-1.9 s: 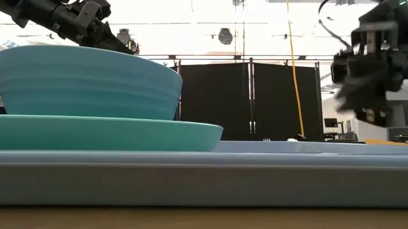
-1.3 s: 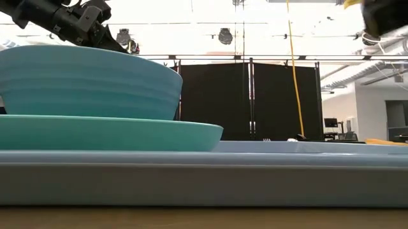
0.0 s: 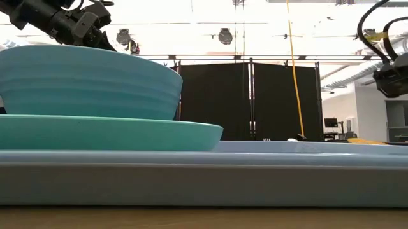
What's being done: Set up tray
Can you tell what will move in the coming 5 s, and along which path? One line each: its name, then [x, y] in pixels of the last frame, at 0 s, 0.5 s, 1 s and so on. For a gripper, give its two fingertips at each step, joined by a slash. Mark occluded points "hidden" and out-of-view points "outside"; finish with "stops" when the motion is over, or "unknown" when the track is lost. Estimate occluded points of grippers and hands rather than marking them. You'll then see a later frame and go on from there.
yellow cloth napkin: [371, 142] [371, 142] [370, 142] [366, 140] [363, 134] [358, 126] [355, 139] [352, 142] [352, 142] [347, 141] [346, 140]
robot's right gripper: outside outside outside outside [404, 135]/[404, 135] [363, 91]/[363, 91] [387, 137]/[387, 137] outside outside [370, 151]/[376, 157] [363, 150]/[363, 150]

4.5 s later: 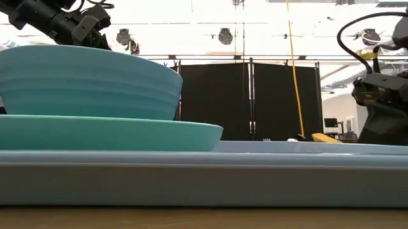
yellow cloth napkin: [347, 141] [346, 140] [330, 111] [326, 109] [315, 99] [303, 107] [312, 91] [306, 130] [305, 145] stops
robot's right gripper: [370, 151]/[376, 157] [363, 150]/[363, 150] [315, 66]/[315, 66] [319, 52]/[319, 52] [278, 57]/[278, 57] [274, 65]/[274, 65] [230, 22]/[230, 22] [241, 109]/[241, 109] [277, 143]/[277, 143] [295, 149]/[295, 149] [282, 140]/[284, 142]

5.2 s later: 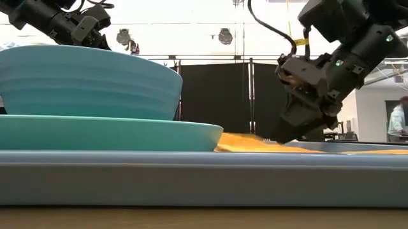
robot's right gripper: [275, 135]/[280, 139] [264, 97]/[266, 110] [279, 113]/[279, 113] [259, 138]/[259, 138] [243, 151]/[243, 151] [255, 156]/[255, 156] [254, 154]/[254, 154] [231, 61]/[233, 62] [307, 82]/[309, 82] [345, 112]/[346, 112] [349, 124]/[359, 120]

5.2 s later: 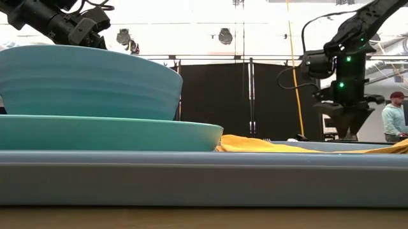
knife with yellow handle: hidden hidden hidden hidden hidden [360, 95] [348, 107] [335, 118] [326, 124] [320, 129] [325, 130]
robot's right gripper: [348, 132]/[358, 129] [350, 146]/[362, 143] [355, 147]/[358, 146] [344, 137]/[347, 136] [323, 104]/[325, 105] [378, 82]/[381, 84] [385, 84]/[390, 86] [358, 120]/[365, 122] [360, 121]/[367, 124] [325, 125]/[331, 130] [309, 122]/[314, 126]

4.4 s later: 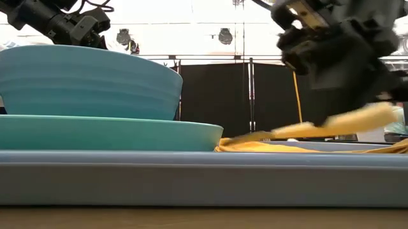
knife with yellow handle: [319, 128] [324, 129] [329, 130] [338, 126] [340, 122] [324, 139] [317, 151] [326, 151] stops
robot's right gripper: [332, 124]/[338, 128] [309, 124]/[314, 128] [318, 117]/[324, 120] [354, 110]/[359, 111] [369, 119]/[375, 119] [338, 139]/[344, 140] [325, 159]/[335, 163] [318, 147]/[345, 157] [273, 99]/[277, 106] [273, 115]/[273, 115] [257, 105]/[257, 105]

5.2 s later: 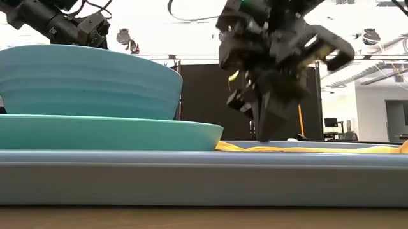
yellow cloth napkin: [308, 149] [307, 149] [282, 148] [280, 148] [303, 148] [320, 149] stops
knife with yellow handle: [329, 151] [316, 151] [274, 150] [273, 150] [295, 151] [335, 151] stops
robot's right gripper: [265, 134]/[265, 134] [247, 167]/[247, 167] [239, 170]/[239, 170] [273, 179]/[273, 179] [298, 185]/[298, 185] [312, 178]/[312, 178] [264, 137]/[264, 137] [254, 86]/[255, 85] [290, 97]/[290, 97] [296, 120]/[305, 121] [301, 138]/[310, 138]

